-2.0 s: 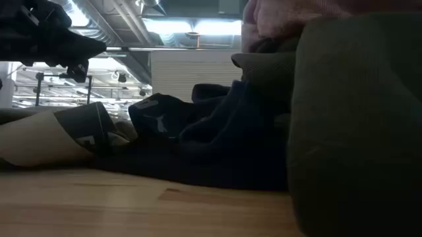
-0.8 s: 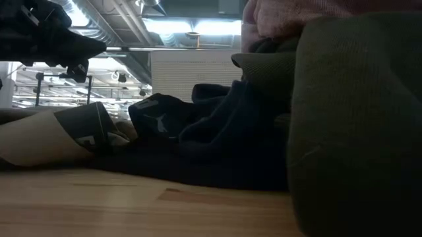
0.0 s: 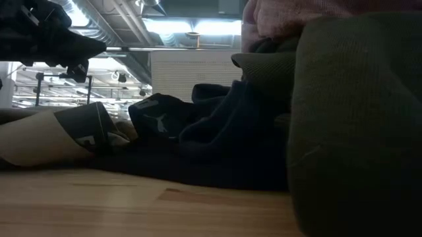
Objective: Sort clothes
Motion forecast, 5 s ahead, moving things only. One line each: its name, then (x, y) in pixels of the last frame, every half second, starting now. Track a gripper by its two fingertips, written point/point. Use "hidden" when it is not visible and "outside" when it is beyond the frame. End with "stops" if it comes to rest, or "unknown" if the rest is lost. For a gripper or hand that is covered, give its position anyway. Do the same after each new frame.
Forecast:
pink garment: (330, 23) (330, 23) (330, 23) (330, 23) (330, 23) (333, 21) (343, 20) (342, 19) (341, 19) (340, 18) (303, 13)
robot's left gripper: (106, 50)/(105, 50) (106, 48)/(106, 48) (103, 8)/(103, 8) outside outside outside outside (293, 10)/(301, 7) (294, 33)/(300, 34) outside outside
robot's right gripper: (344, 23)/(342, 24) (344, 23)/(342, 24) (344, 23)/(342, 24) (344, 23)/(342, 24) (343, 17)/(342, 18) outside outside/(346, 0) (343, 8)/(342, 10) (340, 13)/(339, 15) (337, 9)/(336, 11) outside

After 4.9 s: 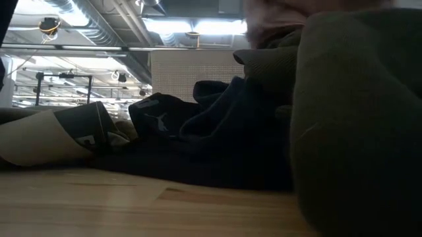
pink garment: (316, 12) (249, 16) (221, 28) hidden hidden hidden hidden hidden hidden hidden hidden
robot's left gripper: outside outside outside (217, 21)/(220, 21) outside outside outside outside outside outside outside
robot's right gripper: outside outside outside outside outside outside outside (317, 3)/(302, 21) (320, 3)/(306, 19) (298, 6)/(283, 21) (335, 2)/(307, 39)

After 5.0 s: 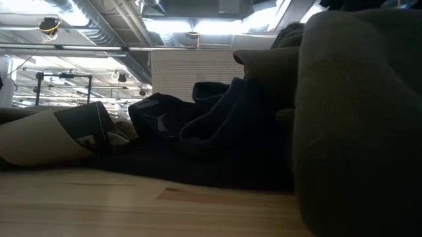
olive green garment: (352, 118) (355, 118) (349, 117) (333, 95) (323, 66) (316, 53) (290, 59) (291, 79) (293, 86) stops
robot's right gripper: (335, 2)/(307, 39) (333, 43)/(300, 64) (309, 93)/(300, 93) outside outside outside outside (229, 26)/(234, 25) outside (323, 22)/(323, 28) (297, 63)/(299, 70)

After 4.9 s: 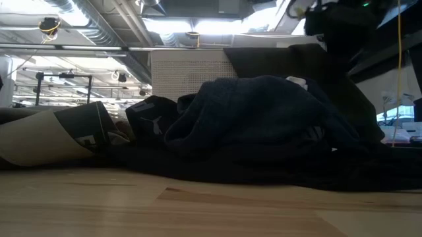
olive green garment: (293, 86) (290, 69) (271, 55) (254, 42) (252, 42) (256, 56) hidden hidden hidden hidden hidden
navy blue garment: (261, 118) (261, 118) (261, 118) (261, 118) (261, 118) (261, 118) (263, 117) (264, 117) (263, 91) (249, 33) (239, 20)
robot's right gripper: (309, 66)/(311, 72) (272, 18)/(272, 19) outside outside outside outside outside (296, 68)/(275, 71) (276, 81)/(275, 81) outside outside

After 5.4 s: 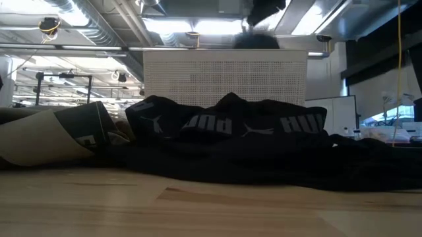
navy blue garment: (256, 54) (256, 66) (256, 66) (256, 66) (256, 66) (256, 66) hidden hidden hidden hidden hidden
black Puma underwear: (225, 124) (225, 124) (225, 124) (227, 111) (234, 54) (238, 12) (234, 35) (230, 53) (230, 53) (230, 53) hidden
black garment with white label: (261, 155) (261, 155) (261, 155) (261, 155) (261, 155) (261, 155) (261, 155) (261, 155) (261, 155) (262, 153) (264, 123)
robot's right gripper: (241, 13)/(244, 16) outside (253, 64)/(247, 69) (248, 92)/(247, 92) outside outside outside outside/(242, 11) (259, 105)/(247, 103) (263, 131)/(257, 130) (262, 47)/(261, 48)

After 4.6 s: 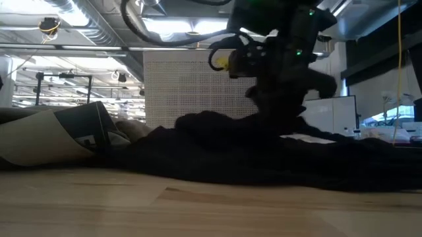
black garment with white label: (262, 153) (265, 116) (268, 79) (247, 71) (240, 77) (240, 78) (239, 78) (238, 78) (229, 43) (229, 26) (238, 33)
robot's right gripper: (264, 125)/(262, 124) (259, 21)/(258, 22) outside outside (238, 30)/(240, 31) outside/(270, 2) (307, 41)/(301, 39) (273, 79)/(274, 74) (218, 9)/(218, 9) outside (230, 32)/(233, 32)

